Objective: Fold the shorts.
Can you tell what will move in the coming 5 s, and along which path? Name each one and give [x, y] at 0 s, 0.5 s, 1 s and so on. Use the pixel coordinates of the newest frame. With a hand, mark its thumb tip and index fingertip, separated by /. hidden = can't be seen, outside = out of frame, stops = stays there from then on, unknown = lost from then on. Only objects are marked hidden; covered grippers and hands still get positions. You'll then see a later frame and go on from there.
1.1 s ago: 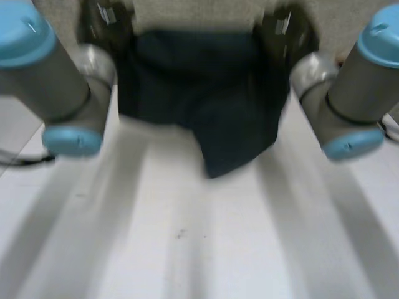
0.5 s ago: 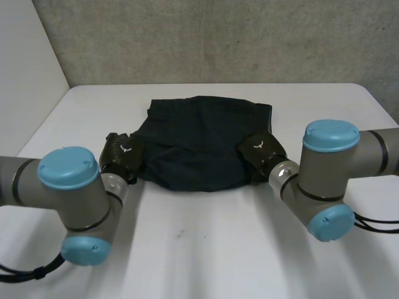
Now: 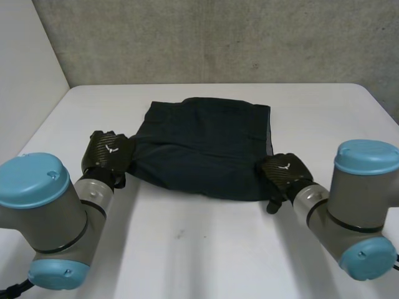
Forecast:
dark green shorts: [206, 148] [205, 151] [203, 151] [202, 152] [204, 157] [206, 174] [209, 204] [208, 183] [208, 179] [209, 177] [215, 169]
left hand: [122, 183]/[133, 143] [123, 193]/[133, 153] [122, 199]/[132, 163] [119, 207]/[131, 174] [123, 204]/[132, 179] [120, 221]/[129, 202] [121, 222]/[132, 204] [154, 155]/[163, 138] [163, 156]/[173, 139] [165, 155]/[174, 143] [167, 137]/[177, 121]
right hand: [271, 211]/[258, 167] [283, 205]/[269, 164] [275, 200]/[262, 168] [274, 190]/[263, 169] [275, 197]/[266, 175] [282, 214]/[271, 194] [290, 224]/[276, 206] [282, 159]/[275, 144] [286, 154]/[280, 138] [286, 150]/[280, 134] [289, 138]/[282, 122]

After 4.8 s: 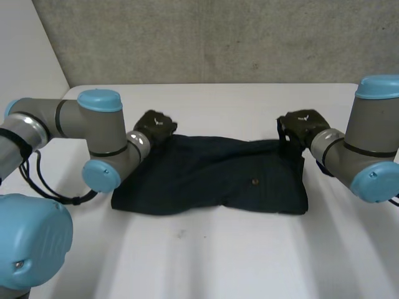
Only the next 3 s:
dark green shorts: [211, 174] [222, 162] [234, 168] [245, 174] [257, 180] [232, 183] [208, 186]
left hand: [165, 142]/[175, 128] [169, 130]/[179, 111] [154, 141]/[167, 110] [140, 151]/[156, 108] [125, 161]/[144, 107] [144, 153]/[160, 95] [162, 144]/[176, 83]
right hand: [286, 141]/[280, 125] [292, 135]/[286, 117] [308, 153]/[300, 136] [323, 171]/[315, 154] [339, 189]/[330, 173] [281, 166]/[267, 130] [224, 144]/[203, 87]

